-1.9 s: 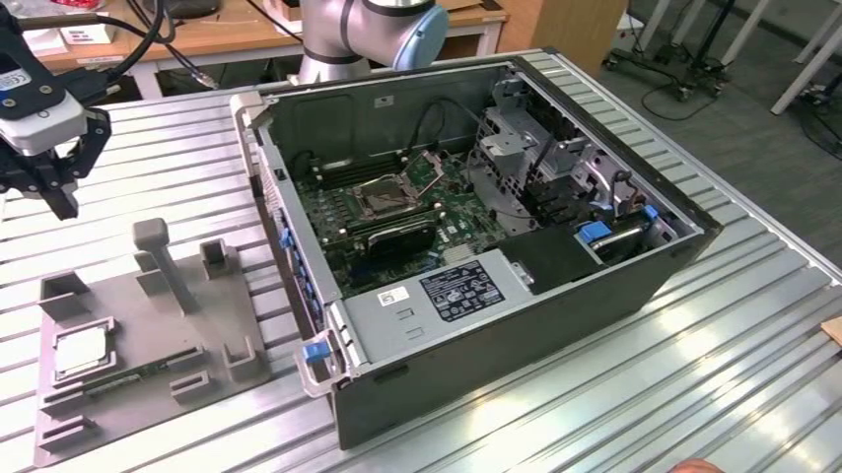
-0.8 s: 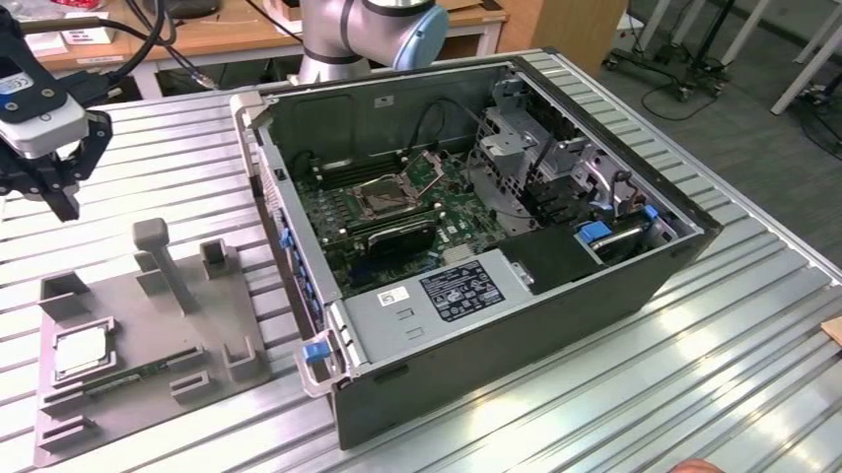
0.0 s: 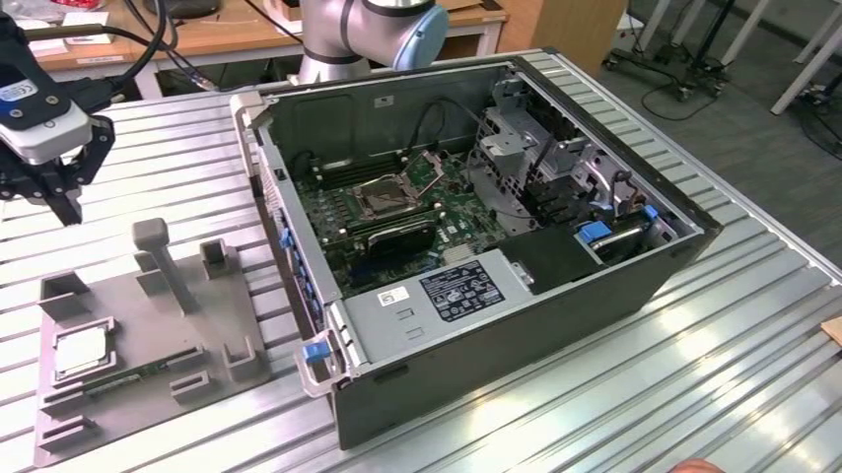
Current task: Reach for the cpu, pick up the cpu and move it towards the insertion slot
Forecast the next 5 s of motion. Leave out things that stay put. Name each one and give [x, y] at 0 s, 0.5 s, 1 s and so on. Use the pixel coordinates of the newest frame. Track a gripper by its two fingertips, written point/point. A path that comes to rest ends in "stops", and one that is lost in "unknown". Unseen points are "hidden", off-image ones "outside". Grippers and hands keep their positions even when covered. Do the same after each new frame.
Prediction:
black two-finger robot gripper: [68, 223]/[78, 222] [68, 225]/[79, 222] [68, 225]/[79, 222] [66, 226]/[77, 223] [64, 226]/[74, 224] [61, 227]/[71, 226] [56, 229]/[66, 227] stops

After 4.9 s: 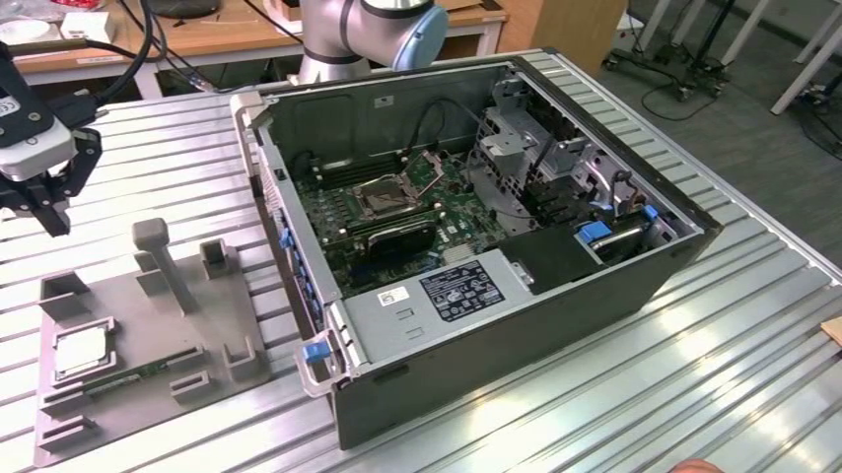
black two-finger robot gripper: [55, 235]/[66, 233] [56, 236]/[67, 233] [57, 237]/[67, 234] [58, 238]/[68, 235] [56, 239]/[67, 236] [55, 239]/[66, 237] [54, 239]/[65, 237] [55, 240]/[65, 238] [58, 243]/[68, 241] [61, 247]/[71, 245] [64, 250]/[73, 247]

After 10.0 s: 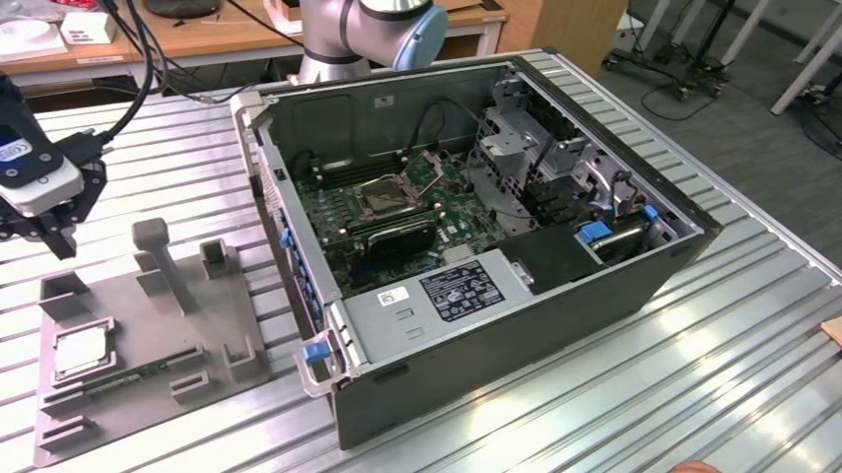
black two-finger robot gripper: [63, 259]/[72, 256] [65, 262]/[74, 259] [67, 265]/[76, 262] [68, 268]/[78, 265] [68, 269]/[78, 266] [68, 270]/[78, 267] [68, 271]/[78, 268] [68, 272]/[78, 269] [68, 273]/[78, 271] stops

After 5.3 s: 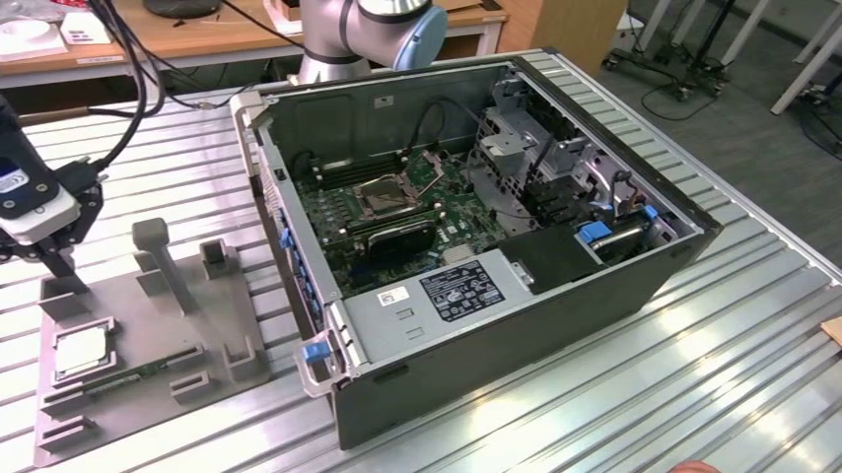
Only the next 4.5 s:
black two-finger robot gripper: [62, 279]/[71, 276] [61, 281]/[70, 278] [61, 284]/[70, 281] [61, 287]/[70, 284] [61, 289]/[70, 287] [61, 292]/[70, 290] [61, 296]/[70, 293] [61, 300]/[70, 297] stops

